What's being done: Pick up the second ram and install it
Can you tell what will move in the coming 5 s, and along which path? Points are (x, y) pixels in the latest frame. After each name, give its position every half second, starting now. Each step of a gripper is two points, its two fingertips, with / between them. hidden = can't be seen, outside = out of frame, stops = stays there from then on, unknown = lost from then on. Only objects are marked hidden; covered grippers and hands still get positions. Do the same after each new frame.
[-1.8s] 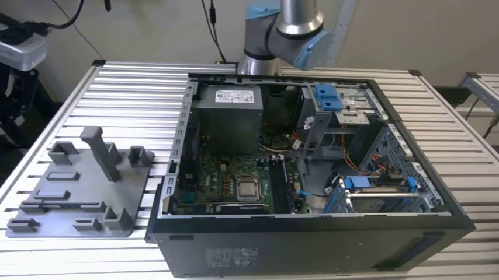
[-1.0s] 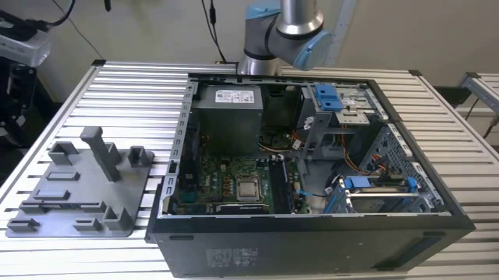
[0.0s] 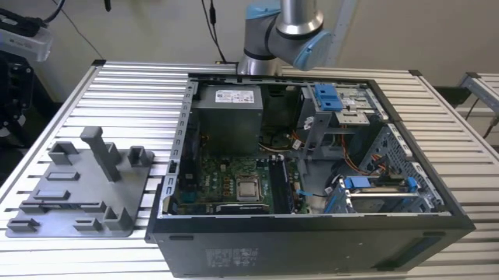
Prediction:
gripper: (23, 145)/(22, 145) (23, 145)/(22, 145) (25, 143)/(20, 147) (30, 139)/(15, 152) (31, 137)/(12, 153) (32, 138)/(14, 154) (34, 140)/(16, 156) (37, 143)/(19, 159) (39, 145)/(22, 161) (42, 148)/(25, 164) (45, 151)/(28, 166)

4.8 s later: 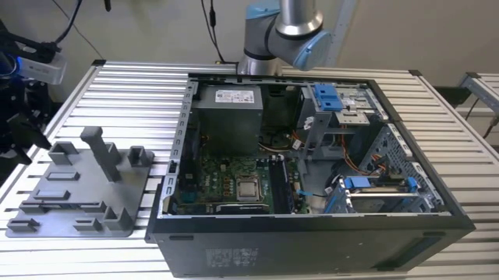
gripper: (44, 150)/(27, 165) (46, 152)/(30, 167) (49, 154)/(33, 170) (50, 156)/(34, 172) (48, 158)/(33, 174) (47, 160)/(32, 175) (47, 161)/(32, 176) (48, 161)/(32, 176) (48, 162)/(33, 177) (50, 164)/(35, 180) (51, 167)/(37, 183)

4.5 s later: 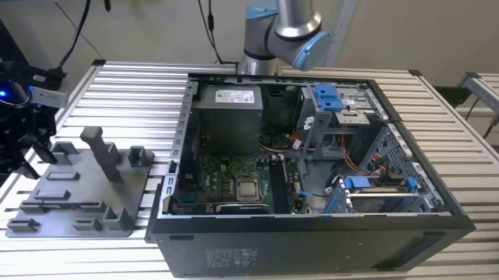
gripper: (50, 164)/(35, 180) (51, 167)/(37, 183) (53, 171)/(39, 187) (54, 173)/(41, 189) (56, 177)/(43, 193) (58, 181)/(46, 197) (60, 184)/(49, 200) (62, 186)/(51, 202) (61, 187)/(50, 203) (61, 188)/(50, 204) (63, 190)/(53, 206)

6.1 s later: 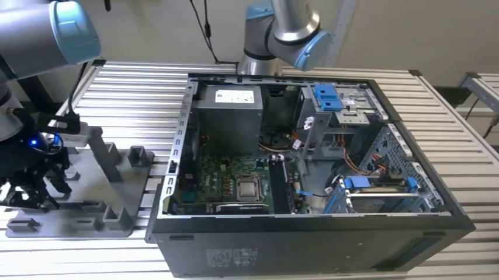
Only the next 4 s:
gripper: (66, 194)/(56, 210) (66, 196)/(56, 212) (67, 198)/(58, 214) (67, 199)/(58, 214) (67, 199)/(58, 214) (66, 200)/(59, 213) (64, 204)/(61, 209) stops

